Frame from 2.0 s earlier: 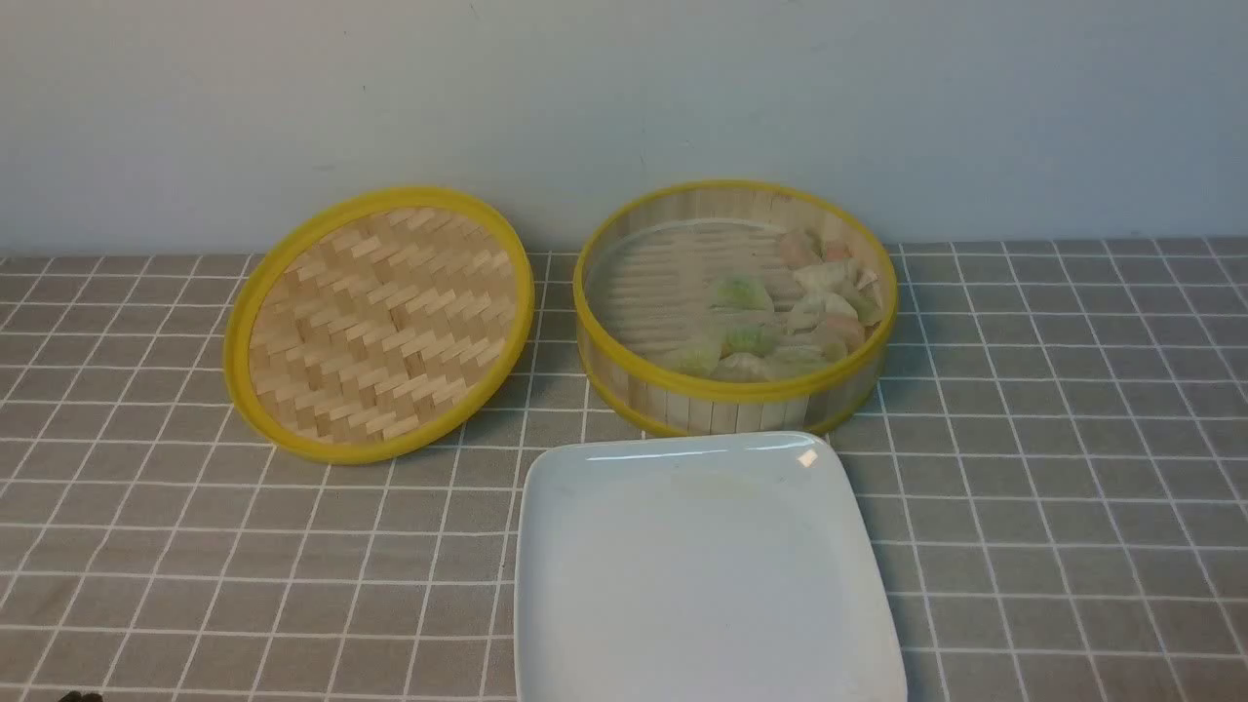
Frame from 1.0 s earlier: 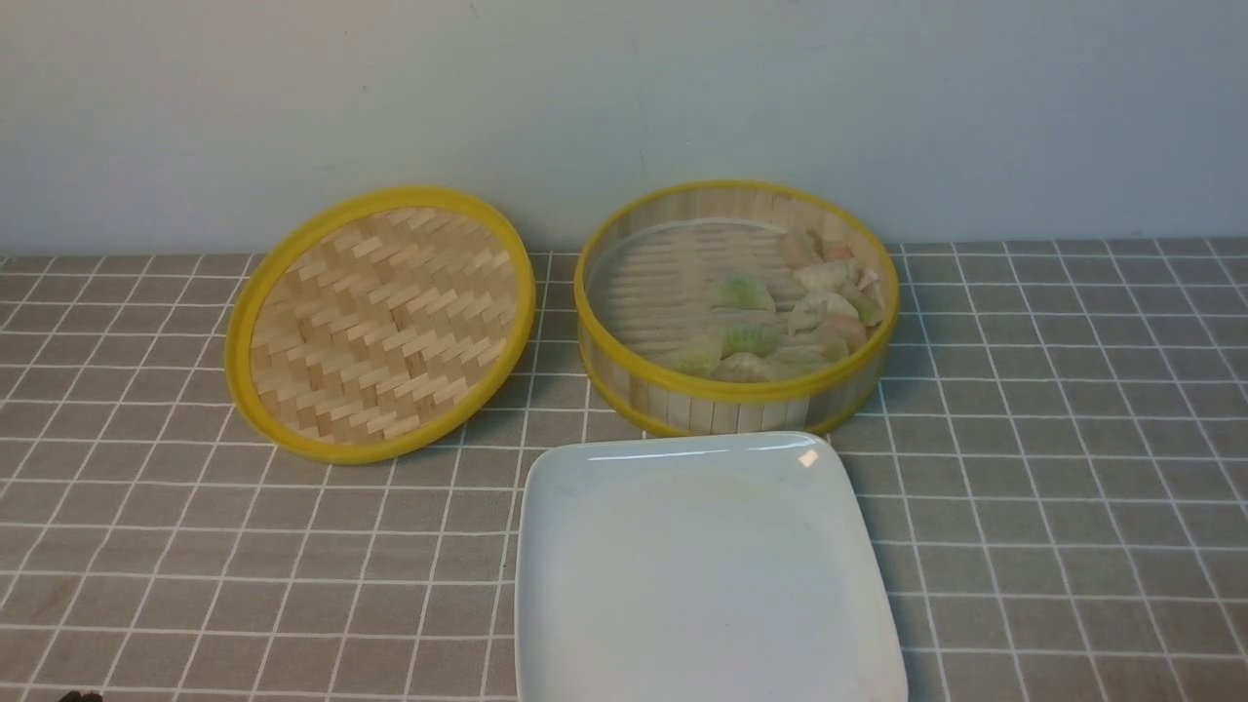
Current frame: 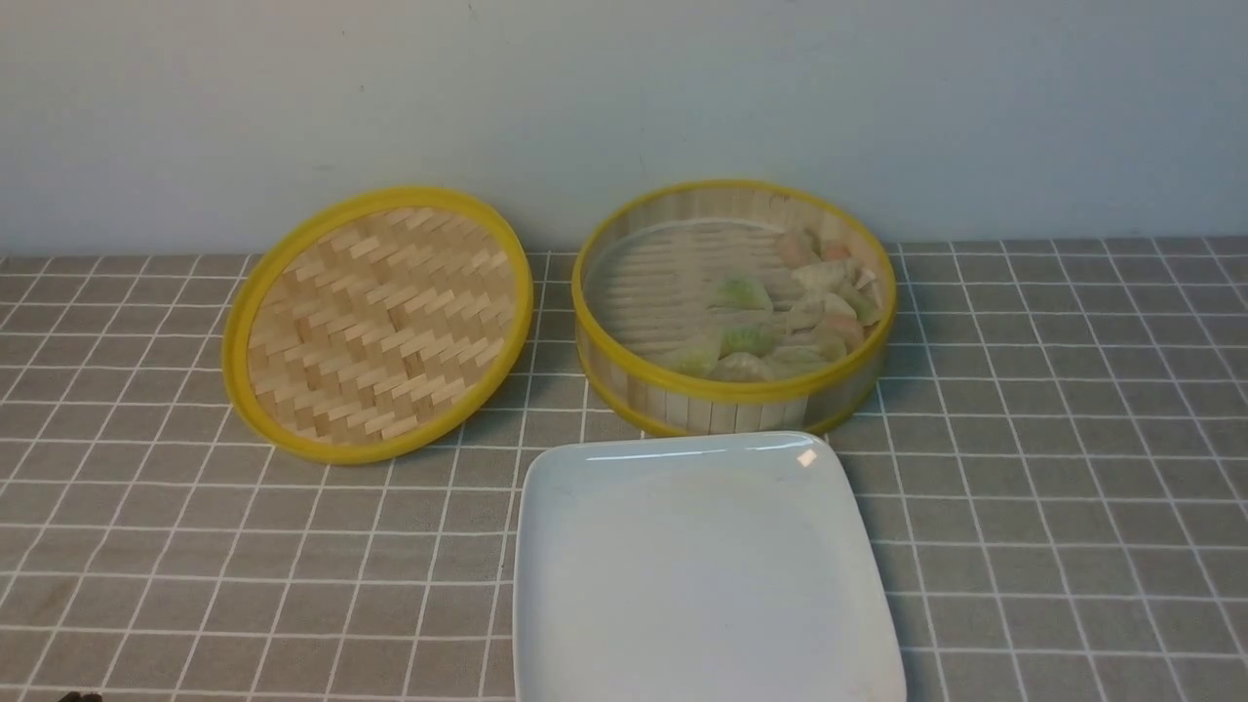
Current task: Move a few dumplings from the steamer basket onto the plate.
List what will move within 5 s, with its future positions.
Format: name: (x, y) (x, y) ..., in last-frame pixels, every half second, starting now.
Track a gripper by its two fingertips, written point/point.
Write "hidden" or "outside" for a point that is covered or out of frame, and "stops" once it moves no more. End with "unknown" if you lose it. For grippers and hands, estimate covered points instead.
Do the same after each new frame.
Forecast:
white dumpling: (823, 312) (823, 312) (823, 313) (823, 316) (818, 320) (800, 319) (794, 303) (786, 346) (768, 474) (755, 576) (761, 571)
pale pink dumpling: (835, 337) (835, 337) (834, 338) (833, 339) (829, 341) (814, 344) (807, 343) (807, 343) hidden hidden hidden
green dumpling: (749, 341) (749, 341) (748, 341) (746, 340) (738, 340) (717, 344) (716, 345) (716, 345) hidden hidden hidden
robot's right gripper: outside (875, 80)/(875, 80) (804, 262)/(813, 261) (796, 300)/(852, 285) (773, 339)/(831, 325) (777, 323)/(834, 306) (769, 328)/(795, 321) (793, 221)/(814, 215) (781, 471)/(804, 461) (696, 559)/(745, 528) (768, 273)/(832, 243)

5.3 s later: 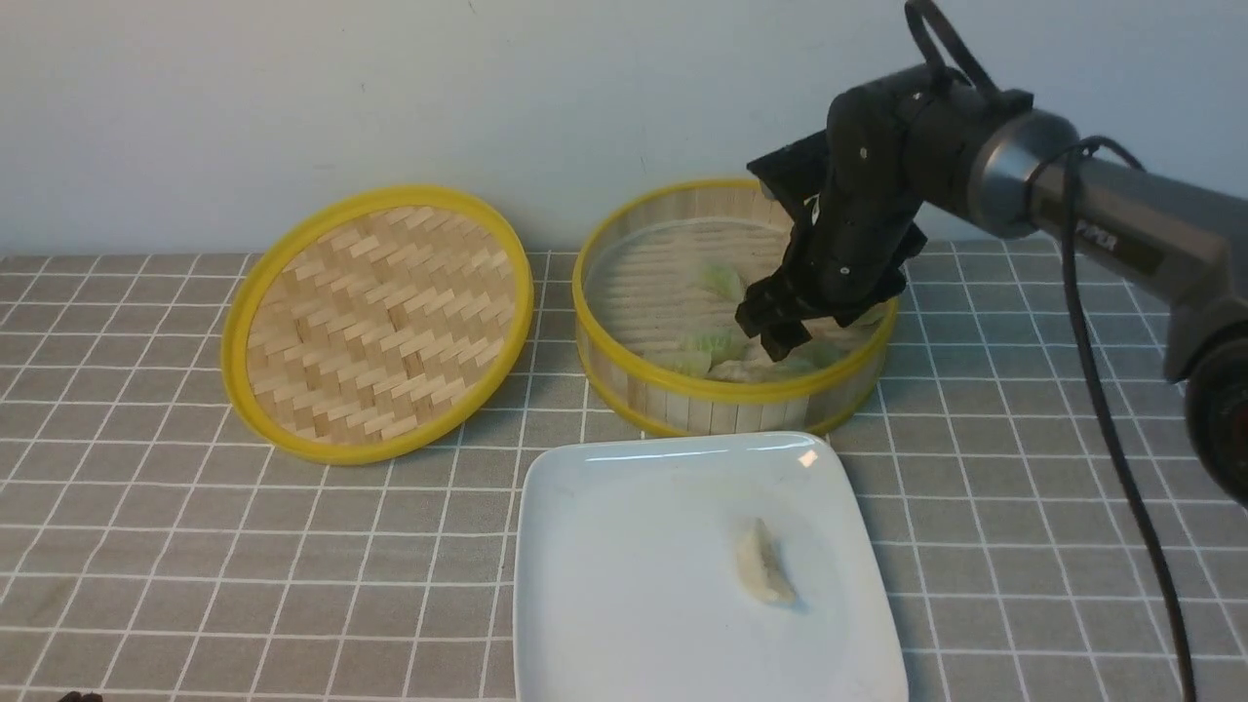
pale pink dumpling: (798, 343) (784, 338) (794, 227) (754, 382) (716, 554) stops
green dumpling: (716, 345) (716, 345) (716, 345) hidden hidden (716, 345) (720, 345) (725, 266) (722, 257) (685, 500) (665, 538)
robot's right gripper: (776, 346)/(834, 318) (777, 346)/(813, 332) (795, 162)/(839, 147) (686, 416)/(726, 396) (671, 552)/(714, 527) (654, 347)/(729, 315) (681, 335)/(747, 316) (701, 336)/(723, 330) (685, 170)/(711, 165) (643, 501)/(666, 487) (628, 516)/(689, 473)

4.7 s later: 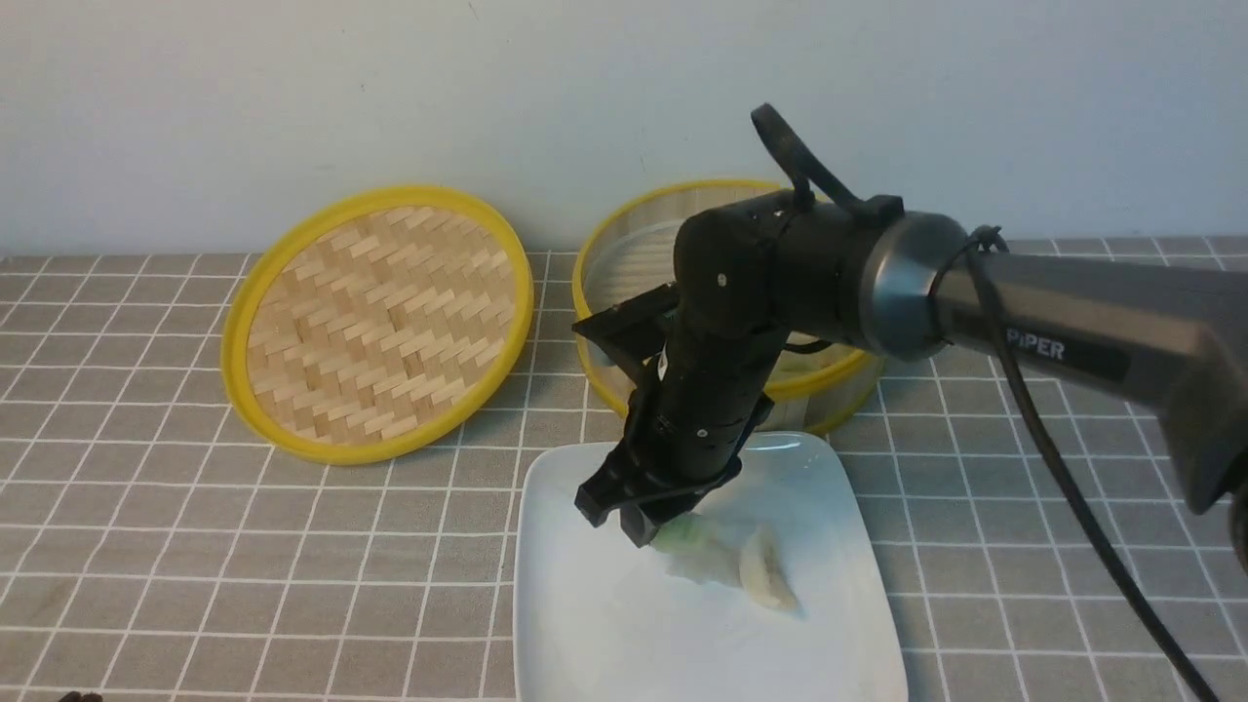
green dumpling: (677, 532) (658, 541) (639, 550) stops
robot's right gripper: (637, 525)/(664, 507) (633, 417)/(680, 388) (1159, 178)/(1159, 178) outside outside outside outside outside stops

